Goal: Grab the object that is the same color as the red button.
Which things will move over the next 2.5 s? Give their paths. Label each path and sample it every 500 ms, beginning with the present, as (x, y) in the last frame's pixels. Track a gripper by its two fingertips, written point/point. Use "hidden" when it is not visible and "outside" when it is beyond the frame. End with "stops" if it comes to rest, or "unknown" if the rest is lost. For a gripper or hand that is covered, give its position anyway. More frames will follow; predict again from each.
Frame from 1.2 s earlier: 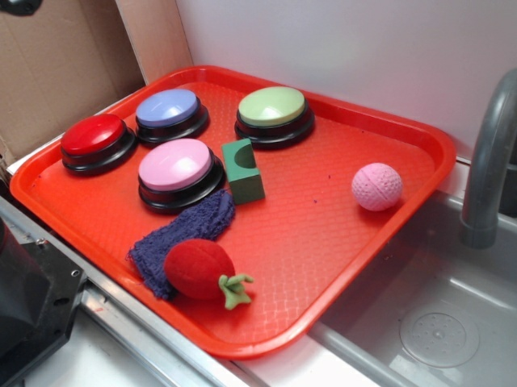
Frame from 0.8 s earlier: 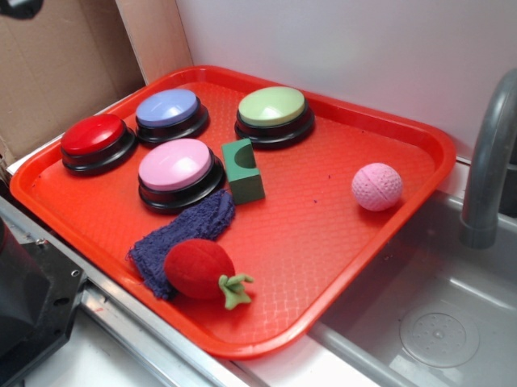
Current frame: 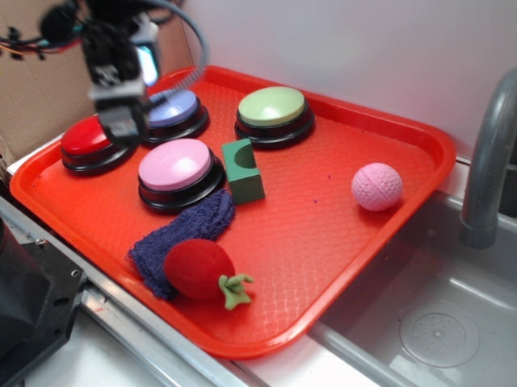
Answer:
red plush tomato with green stem: (204, 273) (204, 273) (205, 273) (211, 271) (204, 247) (195, 223)
robot's right gripper: (153, 93)/(146, 134) (209, 174)/(179, 220) (216, 231)/(182, 281) (229, 258)/(204, 298) (222, 263)/(205, 293) (197, 193)/(197, 218)

